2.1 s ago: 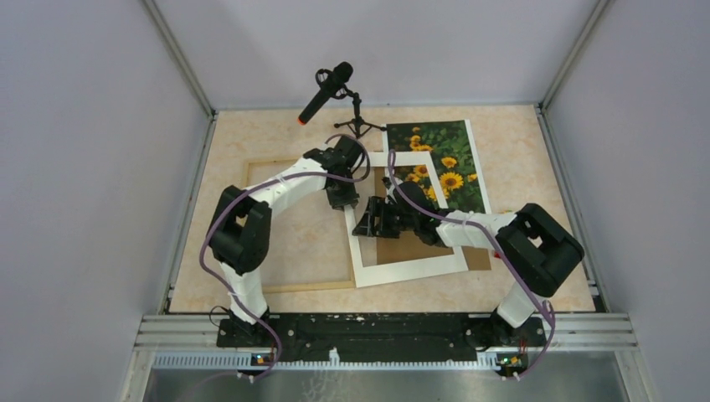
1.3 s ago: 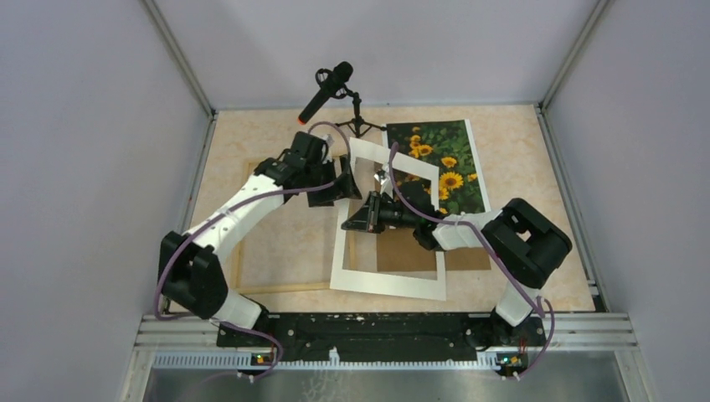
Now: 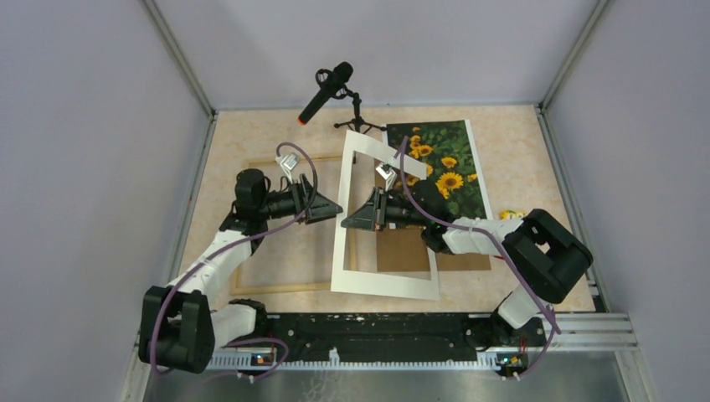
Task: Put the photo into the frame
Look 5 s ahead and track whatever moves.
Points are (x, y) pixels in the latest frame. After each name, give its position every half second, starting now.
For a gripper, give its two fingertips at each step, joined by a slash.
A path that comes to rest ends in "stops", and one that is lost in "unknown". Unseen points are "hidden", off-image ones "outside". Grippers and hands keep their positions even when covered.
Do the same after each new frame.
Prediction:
white mat border: (385, 219) (357, 198) (295, 172) (196, 167) (256, 220) (282, 234) (298, 221) stops
robot's left gripper: (338, 213)/(342, 208) (343, 212)/(344, 211) (276, 171)/(276, 171) (186, 173)/(186, 173) (298, 219)/(298, 219) (333, 229)/(333, 229) (343, 217)/(343, 217) (333, 214)/(335, 214) (324, 198)/(356, 203) (262, 210)/(294, 203) (267, 222)/(297, 213)
robot's right gripper: (341, 222)/(341, 222) (339, 221)/(340, 221) (363, 202)/(373, 204) (364, 208)/(375, 212) (367, 207)/(379, 211) (375, 214)/(386, 219) (380, 215)/(392, 221) (385, 216)/(396, 221) (387, 222)/(400, 226) (336, 240)/(351, 238) (326, 256)/(342, 253)

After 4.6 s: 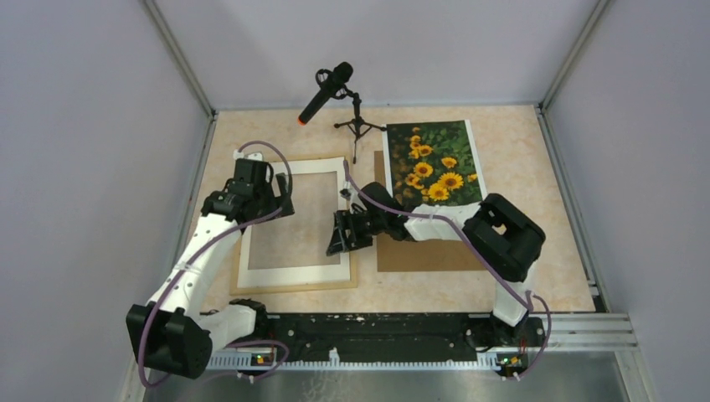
sunflower photo: (435, 174) (435, 174) (435, 174) (435, 174) (435, 174) (437, 176) (443, 180) (445, 181) (443, 181) (450, 188) (445, 199)
robot's left gripper: (257, 217)/(289, 209) (270, 221)/(300, 212) (344, 219)/(365, 213) (385, 230)/(402, 222) (392, 227)/(403, 219) (402, 220)/(403, 220) (423, 224)/(423, 224) (429, 211)/(429, 211) (427, 213)/(427, 213) (425, 219)/(425, 219) (392, 233)/(409, 227)
robot's right gripper: (327, 252)/(342, 249) (327, 254)/(343, 251) (420, 171)/(443, 178) (437, 209)/(460, 217) (435, 203)/(457, 211) (436, 206)/(459, 213) (454, 199)/(483, 209) (498, 208)/(515, 237) (484, 214)/(487, 238) (491, 220)/(491, 221) (529, 173)/(529, 173)

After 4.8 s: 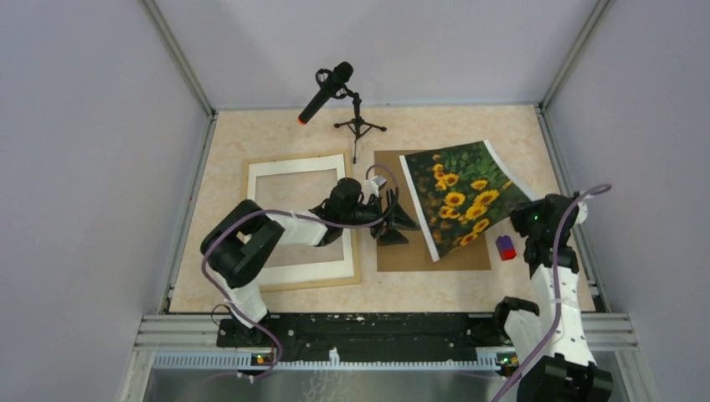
sunflower photo: (464, 197) (409, 204) (355, 211) (322, 223) (326, 230) (325, 230) (320, 227) (314, 223) (318, 223) (308, 216) (307, 217)
robot's left gripper: (409, 239)/(420, 227) (352, 180)/(378, 185) (164, 130)/(195, 136) (226, 138)/(263, 141) (245, 139)/(283, 142) (276, 148)/(311, 153) stops
robot's right gripper: (511, 204)/(511, 204) (467, 134)/(467, 134) (320, 224)/(321, 224) (294, 270)/(303, 245) (336, 238)/(356, 219) (368, 218)/(377, 224) (360, 221)/(361, 221) (347, 212)/(347, 212) (351, 216)/(351, 216) (337, 202)/(337, 202) (341, 207)/(341, 207)

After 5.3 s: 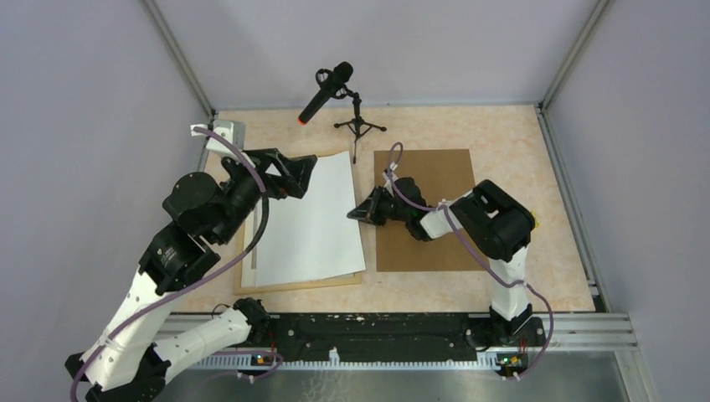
sunflower photo: (307, 220) (298, 220) (296, 218) (294, 216) (291, 212) (283, 198) (268, 181) (277, 214) (284, 227) (288, 218) (292, 218)
robot's right gripper: (348, 214)/(348, 214) (339, 211)/(339, 211) (333, 214)/(337, 217) (326, 211)/(326, 211) (317, 197)/(317, 197) (301, 175)/(301, 175) (260, 158)/(260, 158) (288, 202)/(288, 203) (313, 213)/(313, 214) (318, 211)/(319, 211) (322, 213)/(322, 213)

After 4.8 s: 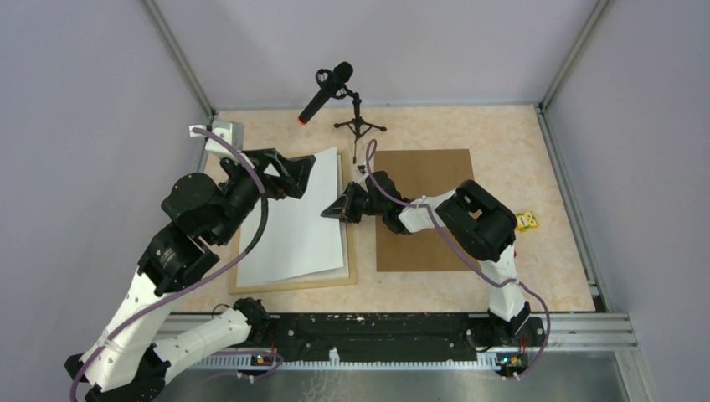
sunflower photo: (292, 218) (293, 219) (294, 220) (294, 221) (295, 221) (311, 220) (328, 220) stops
wooden picture frame: (293, 221) (293, 221) (293, 221) (293, 221) (294, 221) (311, 221) (328, 221) stops
brown backing board: (428, 210) (428, 210) (428, 210) (428, 210) (428, 210) (434, 208) (440, 205) stops
red and purple block: (506, 248) hidden hidden hidden hidden hidden hidden hidden (520, 244) stops
robot's left gripper: (279, 149)/(314, 155) (279, 149)/(314, 155) (279, 149)/(314, 155) (286, 154)/(321, 161) (292, 159)/(325, 165) (300, 166)/(333, 172) (320, 185)/(347, 183) (403, 226)/(427, 228) (389, 218)/(418, 216) (385, 220)/(414, 217) (396, 217)/(423, 210)
robot's right gripper: (322, 213)/(322, 213) (321, 213)/(321, 213) (324, 214)/(336, 217) (345, 214)/(360, 213) (347, 219)/(357, 217) (371, 213)/(376, 212) (381, 207)/(403, 205) (474, 178)/(499, 193) (478, 186)/(504, 200) (472, 187)/(496, 199) (471, 185)/(492, 197)

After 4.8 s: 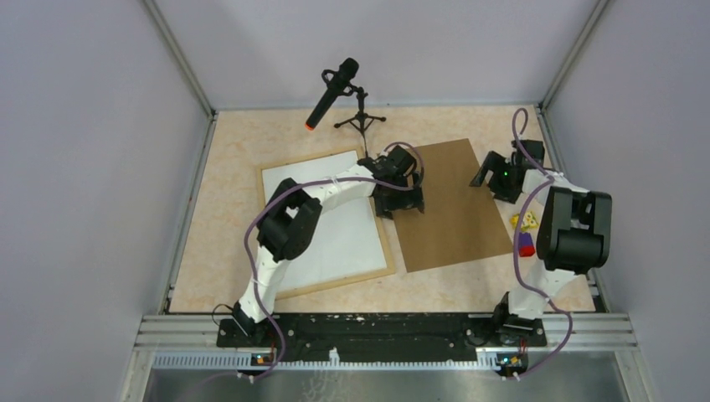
brown backing board: (443, 205) (436, 210) (429, 215) (429, 216) (439, 216) (446, 217) (446, 217) (440, 216) (434, 215) stops
robot's left gripper: (395, 218)/(423, 212) (420, 207)/(445, 200) (402, 208)/(430, 209) (389, 225)/(417, 230) (386, 224)/(415, 227) (387, 230)/(415, 229) (394, 227)/(423, 220) (396, 227)/(424, 219) (414, 208)/(443, 199) (389, 234)/(419, 226) (387, 264)/(417, 255)
robot's right gripper: (471, 185)/(492, 197) (464, 195)/(483, 208) (463, 203)/(483, 216) (444, 210)/(466, 218) (466, 204)/(485, 217) (475, 202)/(499, 214) (476, 206)/(505, 214) (469, 207)/(497, 212) (462, 205)/(488, 211) stops

